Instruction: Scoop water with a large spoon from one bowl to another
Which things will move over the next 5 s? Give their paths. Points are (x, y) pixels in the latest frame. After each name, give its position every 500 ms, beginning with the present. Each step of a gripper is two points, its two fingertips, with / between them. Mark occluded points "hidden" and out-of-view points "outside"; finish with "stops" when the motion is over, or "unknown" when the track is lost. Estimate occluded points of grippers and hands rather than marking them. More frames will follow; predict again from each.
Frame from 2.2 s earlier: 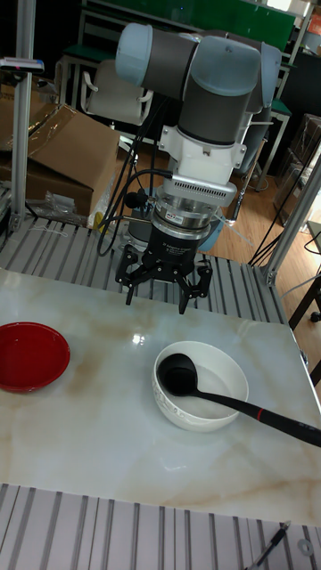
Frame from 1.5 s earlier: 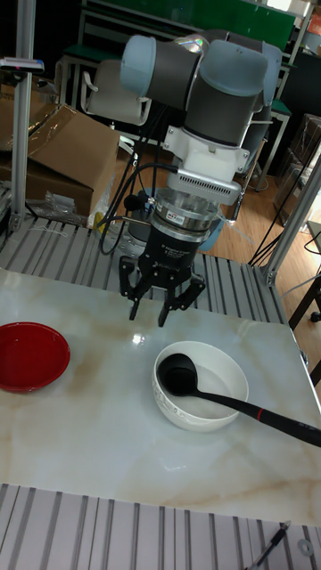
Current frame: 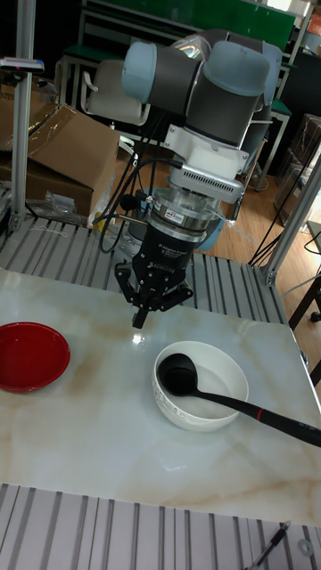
black two-finger gripper: (135, 327)/(139, 328) (132, 324)/(136, 325) (158, 332)/(163, 333) (187, 343)/(192, 343) (200, 353)/(205, 352) (210, 371)/(214, 370) (220, 389)/(224, 387) (234, 400)/(238, 398) (250, 407)/(255, 404) (266, 414)/(271, 410) (268, 424)/(279, 415)

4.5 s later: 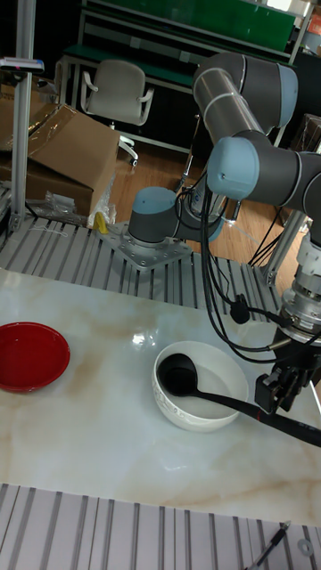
black ladle with red accents: (240, 404) (240, 404) (240, 404) (241, 403) (242, 403) (246, 399) (251, 394) (256, 388) (264, 387) (271, 382) (272, 380)
black two-finger gripper: (266, 414)/(271, 410) (268, 424)/(279, 415) (270, 434)/(287, 420) (274, 436)/(286, 424) (277, 437)/(285, 428) (283, 433)/(290, 424) (289, 427)/(296, 418) (296, 421)/(302, 412) (303, 419)/(309, 411) (309, 415)/(315, 407) (310, 413)/(316, 405)

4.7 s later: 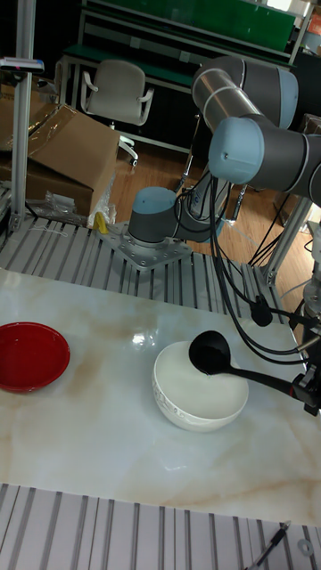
black ladle with red accents: (273, 380) (272, 379) (270, 378) (268, 379) (264, 384) (261, 388) (259, 389) (258, 389) (257, 388) (255, 386) (254, 384)
black two-finger gripper: (311, 414)/(317, 405) (310, 413)/(316, 404) (308, 411)/(314, 403) (307, 413)/(313, 404) (305, 417)/(311, 409) (303, 422)/(309, 413) (301, 423)/(308, 414) (300, 423)/(307, 414) (299, 422)/(305, 413) (297, 420)/(304, 411) (296, 417)/(303, 408)

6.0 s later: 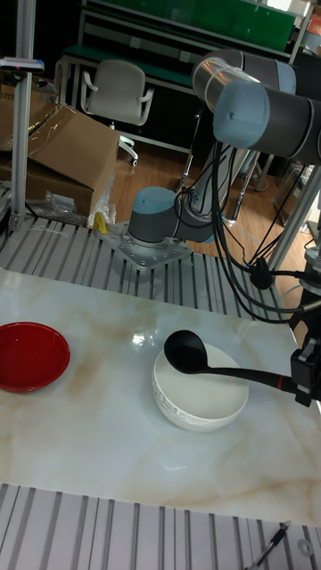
black ladle with red accents: (258, 374) (256, 373) (253, 371) (252, 371) (256, 372) (260, 374) (259, 372) (257, 370) (248, 370) (238, 371) (233, 371)
black two-finger gripper: (302, 404)/(309, 395) (300, 402)/(306, 393) (296, 399)/(303, 390) (295, 398)/(301, 389) (299, 400)/(305, 391) (303, 401)/(309, 392) (302, 399)/(308, 390) (299, 397)/(305, 388) (290, 397)/(296, 388) (279, 397)/(285, 388) (273, 397)/(279, 388)

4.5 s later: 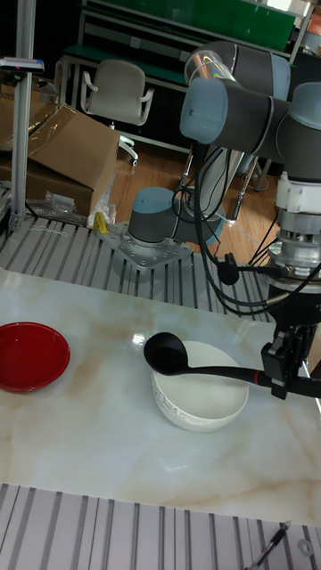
black ladle with red accents: (238, 371) (233, 371) (228, 371) (227, 371) (229, 370) (231, 369) (234, 369) (232, 368) (228, 367) (224, 366) (219, 365)
black two-finger gripper: (279, 397)/(285, 388) (273, 397)/(279, 388) (267, 397)/(273, 388) (266, 396)/(272, 387) (268, 396)/(274, 387) (270, 395)/(276, 386) (273, 394)/(279, 385) (271, 393)/(277, 384) (267, 393)/(273, 384) (262, 391)/(268, 382) (257, 389)/(263, 380)

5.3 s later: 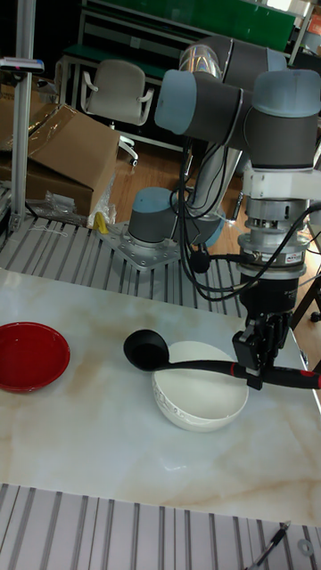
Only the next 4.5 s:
black ladle with red accents: (217, 365) (203, 361) (194, 358) (189, 356) (183, 354) (171, 351) (159, 348) (148, 345) (140, 343) (132, 342)
black two-finger gripper: (254, 388)/(260, 379) (239, 382)/(245, 373) (230, 379)/(236, 370) (225, 377)/(231, 368) (218, 375)/(224, 366) (206, 371)/(212, 362) (193, 368)/(199, 359) (182, 364)/(188, 355) (174, 362)/(180, 353) (165, 361)/(172, 351)

